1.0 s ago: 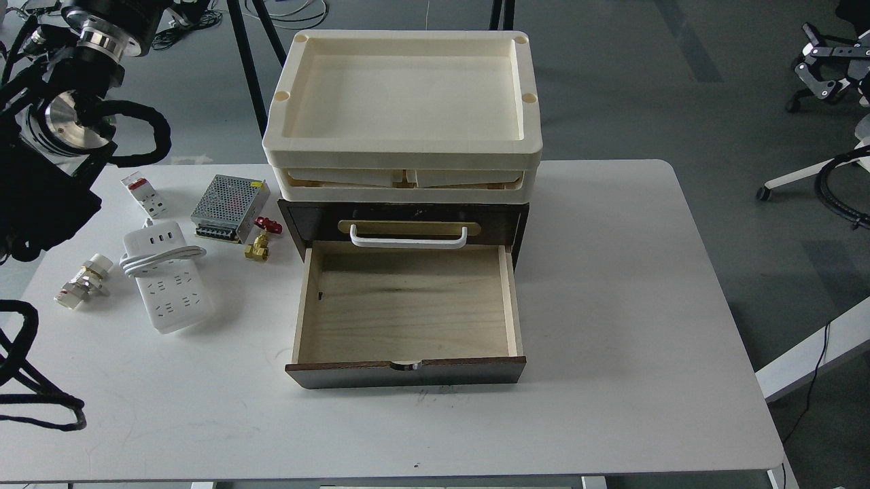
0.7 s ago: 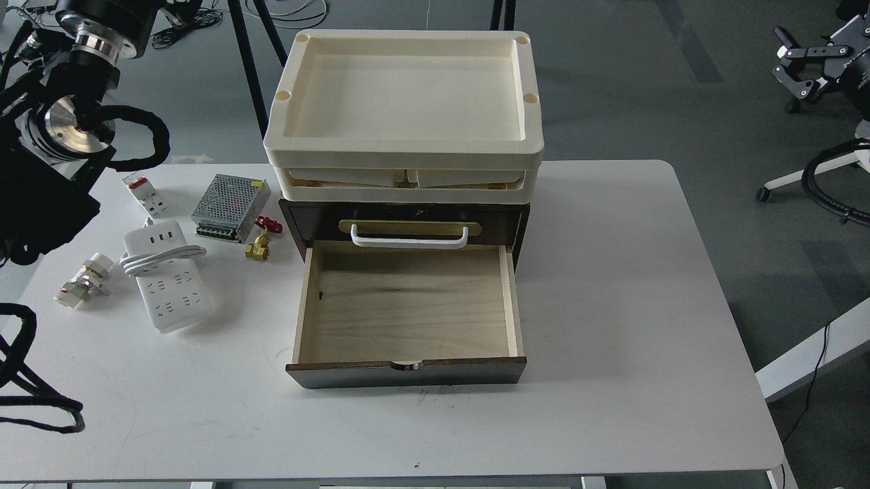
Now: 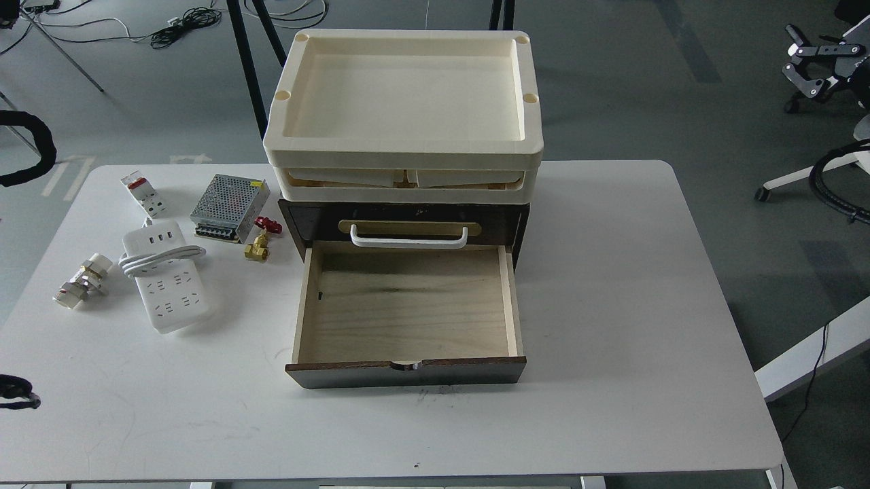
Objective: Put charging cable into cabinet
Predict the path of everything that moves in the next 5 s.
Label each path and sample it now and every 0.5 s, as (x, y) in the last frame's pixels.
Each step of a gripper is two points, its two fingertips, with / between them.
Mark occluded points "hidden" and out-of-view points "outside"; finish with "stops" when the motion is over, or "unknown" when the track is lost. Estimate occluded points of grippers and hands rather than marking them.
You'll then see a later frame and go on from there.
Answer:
white power strip with coiled cable: (166, 277) (166, 277) (166, 277) (166, 277) (166, 277) (166, 277) (166, 277) (166, 275) (171, 254) (115, 217) (23, 243)
robot's left gripper: outside outside (144, 211)/(94, 186) (196, 260)/(154, 231) (188, 267)/(147, 237) (182, 266)/(148, 239) (174, 265)/(147, 244) (173, 266)/(152, 249) (165, 261)/(156, 254) (94, 200)/(83, 192) outside
robot's right gripper: outside/(796, 25) outside/(791, 44) (859, 11)/(795, 65) (849, 24)/(785, 77) (845, 37)/(783, 89) (843, 38)/(780, 90) (844, 41)/(782, 93) (855, 48)/(792, 99) (857, 53)/(794, 103) stops

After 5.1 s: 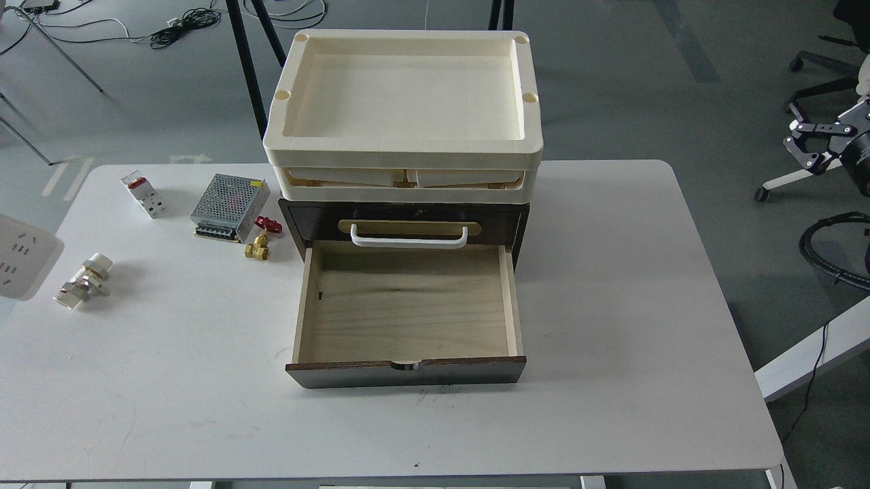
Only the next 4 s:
white power strip with coiled cable: (1, 249) (234, 297) (385, 305) (401, 281) (394, 286) (395, 293) (399, 297) (411, 307) (422, 316)
robot's left gripper: outside (187, 275)/(179, 273) (378, 292)/(373, 295) (371, 278)/(367, 283) (368, 277)/(364, 281) (372, 283)/(367, 286) (370, 284)/(365, 288) (371, 283)/(364, 287) (273, 153)/(276, 183)
robot's right gripper: (864, 54)/(800, 102) outside/(814, 112) outside/(823, 113) outside/(823, 114) outside/(823, 114) outside/(823, 118) outside/(824, 122) outside/(824, 124) outside/(837, 90)

